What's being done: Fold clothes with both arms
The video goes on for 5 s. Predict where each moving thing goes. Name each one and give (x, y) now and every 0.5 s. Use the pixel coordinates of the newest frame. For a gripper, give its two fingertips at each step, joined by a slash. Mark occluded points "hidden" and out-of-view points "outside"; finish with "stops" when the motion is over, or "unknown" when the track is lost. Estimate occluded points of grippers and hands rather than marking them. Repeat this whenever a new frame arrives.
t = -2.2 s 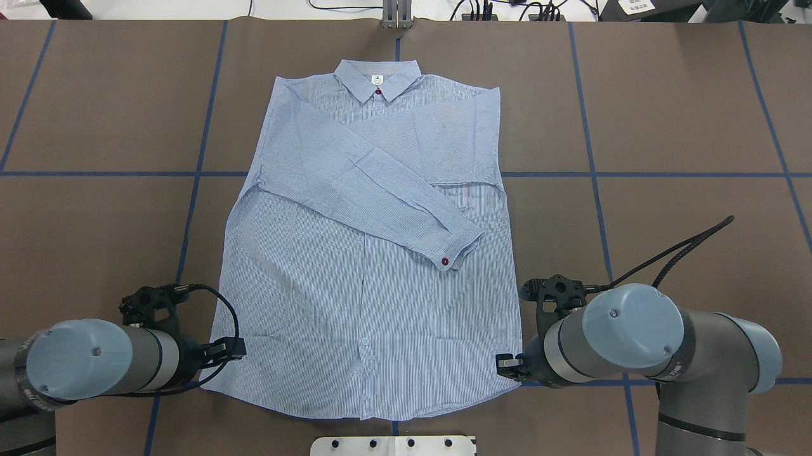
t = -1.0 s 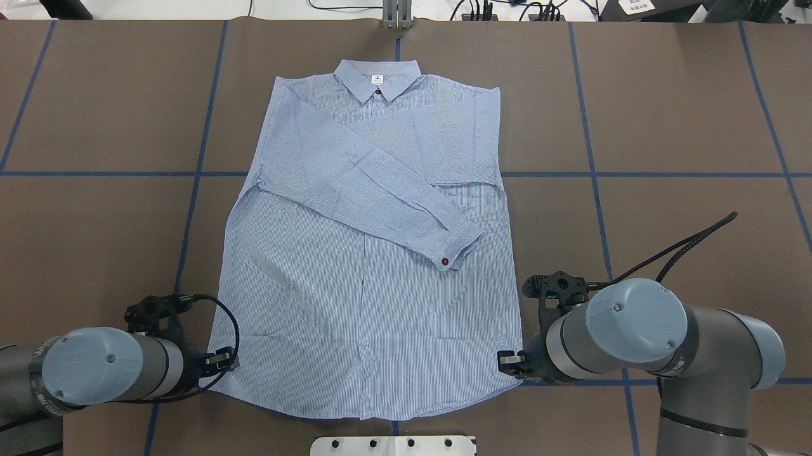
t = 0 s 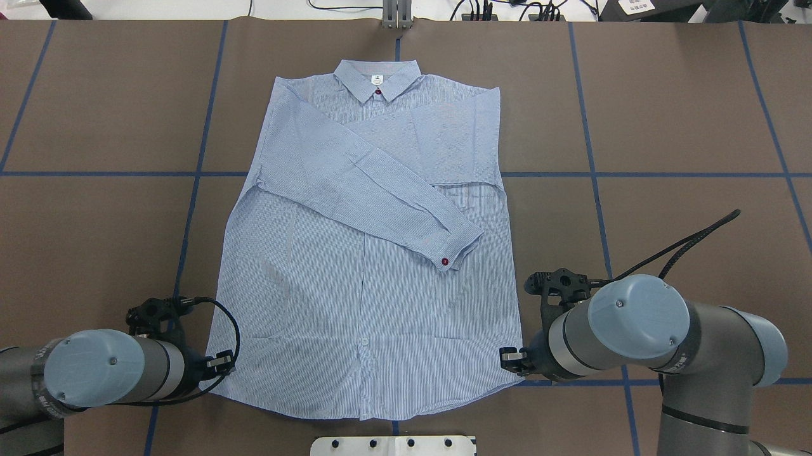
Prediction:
light blue striped shirt: (372, 252) (372, 253) (372, 253) (372, 253) (373, 253) (374, 257) (376, 264) (378, 268) (379, 252) (378, 231) (379, 214)
robot's left gripper: (202, 377)/(228, 369) (204, 378)/(229, 371) (205, 380)/(227, 373) (212, 378)/(222, 375) (215, 377)/(215, 377) (223, 386)/(223, 386) (236, 416)/(237, 415) (234, 401)/(235, 401) (243, 327)/(243, 327) (233, 291)/(234, 291) (222, 275)/(223, 275)
robot's right gripper: (520, 369)/(520, 369) (521, 368)/(522, 368) (522, 369)/(522, 369) (522, 369)/(522, 369) (524, 363)/(524, 363) (528, 360)/(528, 360) (536, 380)/(536, 380) (545, 356)/(545, 356) (533, 303)/(533, 303) (524, 273)/(524, 273) (535, 241)/(536, 241)

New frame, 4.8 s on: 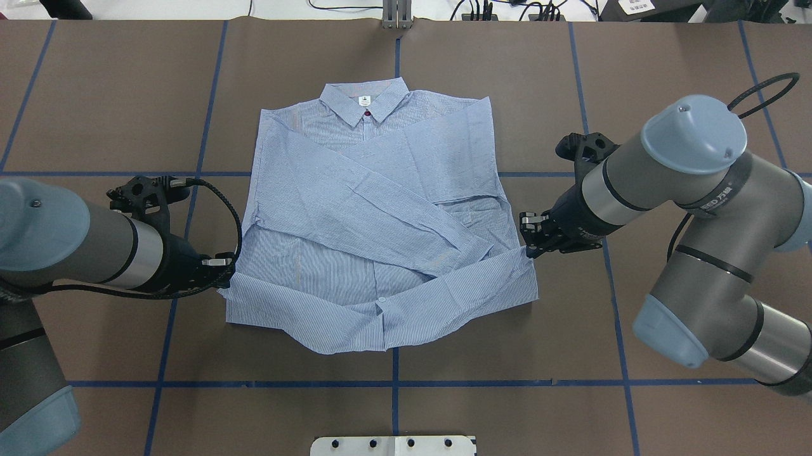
light blue striped shirt: (379, 220) (378, 206) (377, 201) (376, 193) (375, 186) (374, 180) (374, 178) (374, 175) (374, 172) stops
robot's left gripper: (226, 281)/(227, 281) (213, 260)/(214, 259) (219, 225)/(219, 225) (227, 183)/(228, 183) (207, 149)/(207, 148) (219, 138)/(219, 138) (233, 129)/(234, 129) (226, 120)/(227, 120) (223, 120)/(223, 120) (234, 112)/(234, 112) (237, 110)/(237, 110)
robot's right gripper: (529, 252)/(530, 252) (539, 223)/(539, 223) (532, 195)/(532, 195) (525, 164)/(526, 164) (533, 141)/(533, 141) (521, 122)/(522, 122) (509, 108)/(509, 108) (515, 95)/(515, 96) stops

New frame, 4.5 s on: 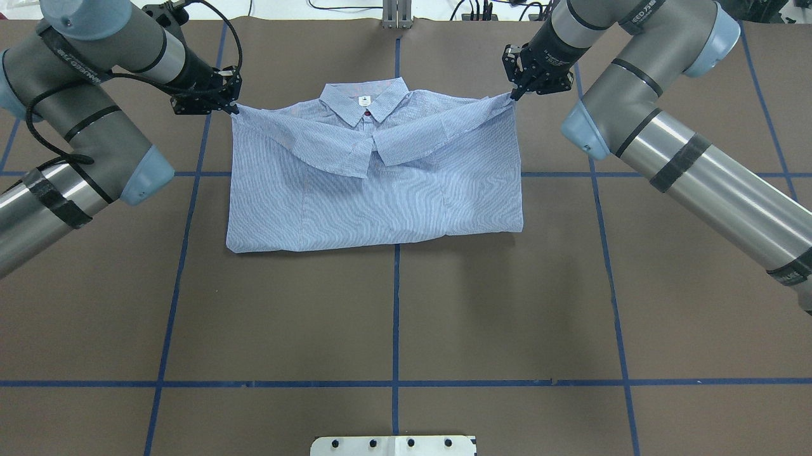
robot's left gripper: (235, 112)/(235, 111) (236, 110)/(237, 110) (226, 100)/(226, 99) (224, 98)/(225, 98) (228, 96)/(228, 96) (230, 96)/(231, 95) (211, 101)/(242, 82) (207, 98)/(245, 73) stops
robot's right gripper: (514, 96)/(514, 97) (509, 93)/(509, 93) (507, 90)/(507, 90) (508, 90)/(508, 90) (503, 87)/(503, 87) (501, 87)/(501, 87) (490, 78)/(521, 92) (497, 105)/(539, 123) (493, 173)/(536, 186) (496, 204)/(539, 215) (495, 209)/(527, 216)

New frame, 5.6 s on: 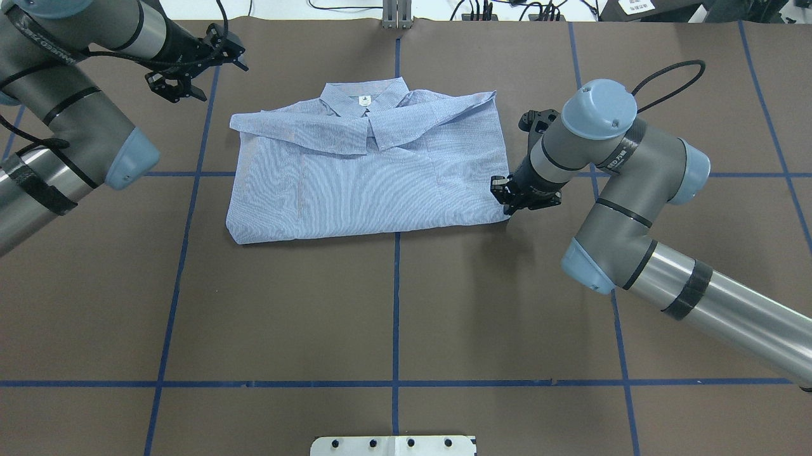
light blue striped shirt: (370, 165) (384, 172) (445, 211) (501, 288) (511, 332) stops
robot's left gripper: (206, 96)/(244, 69) (206, 95)/(245, 68) (207, 93)/(247, 65) (211, 101)/(251, 74) (216, 121)/(256, 95) (269, 190)/(310, 165) (332, 280)/(370, 255) (347, 285)/(380, 261) (345, 285)/(375, 264) (351, 286)/(372, 271) (361, 281)/(368, 277)
robot's right gripper: (506, 210)/(509, 211) (521, 211)/(521, 211) (589, 280)/(590, 280) (627, 404)/(628, 405) outside (558, 364)/(594, 383) (529, 255)/(579, 283) (519, 228)/(567, 254) stops

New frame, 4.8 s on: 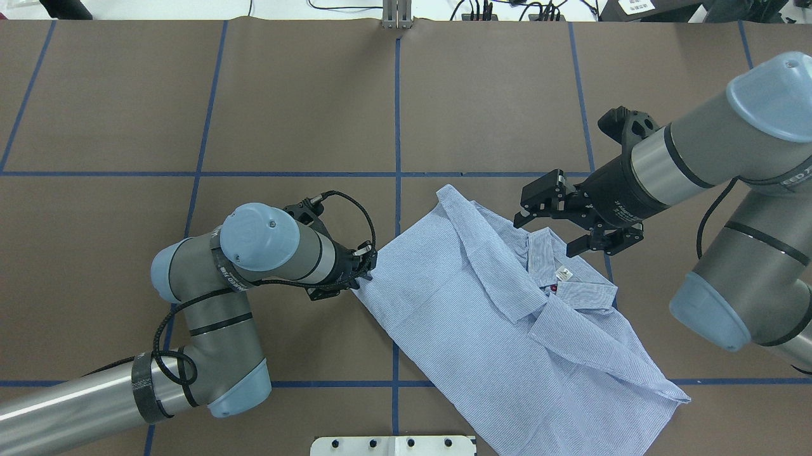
light blue striped shirt: (514, 333) (510, 331) (504, 326) (474, 296) (444, 266) (427, 237) (417, 215) stops
robot's left gripper: (356, 284)/(370, 274) (365, 279)/(366, 279) (354, 261)/(354, 261) (335, 208)/(335, 208) (337, 148)/(337, 148) (346, 100)/(347, 100) (348, 77)/(348, 77) (346, 74)/(346, 74) (346, 73)/(349, 70) (327, 88)/(357, 63) (283, 120)/(316, 96)
robot's right gripper: (516, 224)/(565, 250) (518, 223)/(566, 249) (518, 220)/(566, 247) (517, 215)/(564, 242) (516, 212)/(563, 239) (512, 207)/(560, 233) (505, 201)/(552, 227) (502, 200)/(549, 226) (500, 202)/(547, 226) (482, 210)/(529, 224) (452, 205)/(501, 206)

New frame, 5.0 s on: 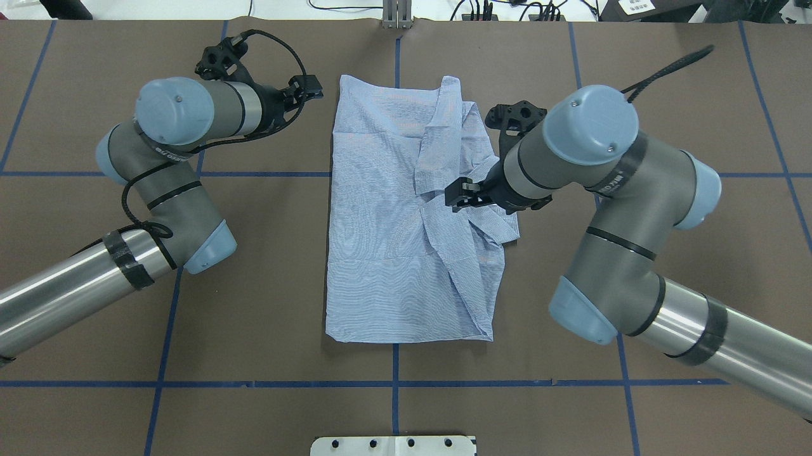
robot's left gripper: (285, 119)/(319, 94) (274, 129)/(308, 105) (274, 130)/(308, 106) (277, 131)/(310, 106) (280, 132)/(314, 107) (282, 133)/(316, 107) (286, 136)/(319, 110) (290, 136)/(323, 109) (293, 134)/(326, 107) stops
robot's right gripper: (455, 207)/(504, 209) (425, 190)/(472, 185) (416, 191)/(461, 183) (423, 198)/(466, 189) (437, 199)/(480, 188) (468, 198)/(510, 185) (494, 202)/(537, 188) (502, 193)/(546, 178) (487, 181)/(530, 167) (463, 171)/(504, 156) (468, 169)/(507, 153)

